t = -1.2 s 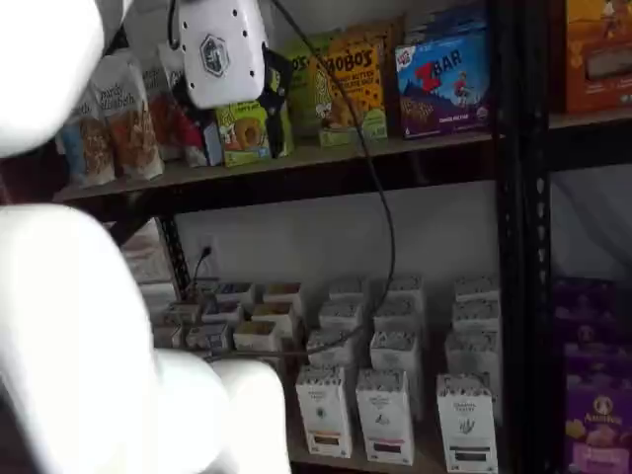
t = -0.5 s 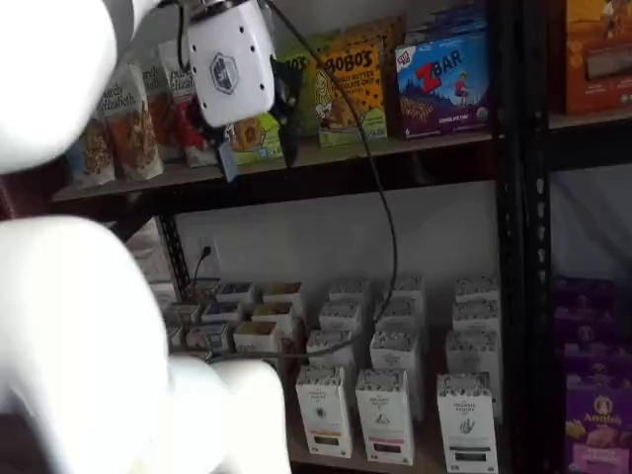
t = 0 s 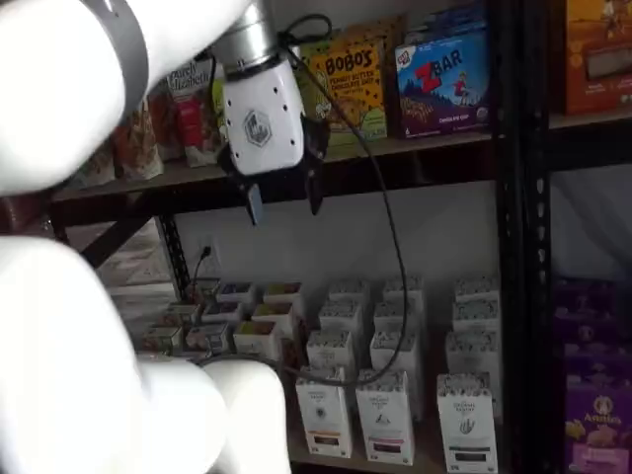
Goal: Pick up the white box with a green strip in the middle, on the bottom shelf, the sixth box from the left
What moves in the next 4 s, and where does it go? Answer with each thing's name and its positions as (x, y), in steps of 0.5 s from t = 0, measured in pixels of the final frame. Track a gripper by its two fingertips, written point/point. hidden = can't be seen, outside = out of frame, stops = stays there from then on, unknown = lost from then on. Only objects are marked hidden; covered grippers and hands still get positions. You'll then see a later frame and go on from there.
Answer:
gripper: (259, 214)/(313, 204) (286, 263)/(336, 253) (306, 309)/(355, 301) (315, 338)/(362, 335) (333, 364)/(379, 362) (344, 381)/(388, 380) (348, 382)/(392, 381) (357, 383)/(399, 383) (375, 384)/(416, 383)

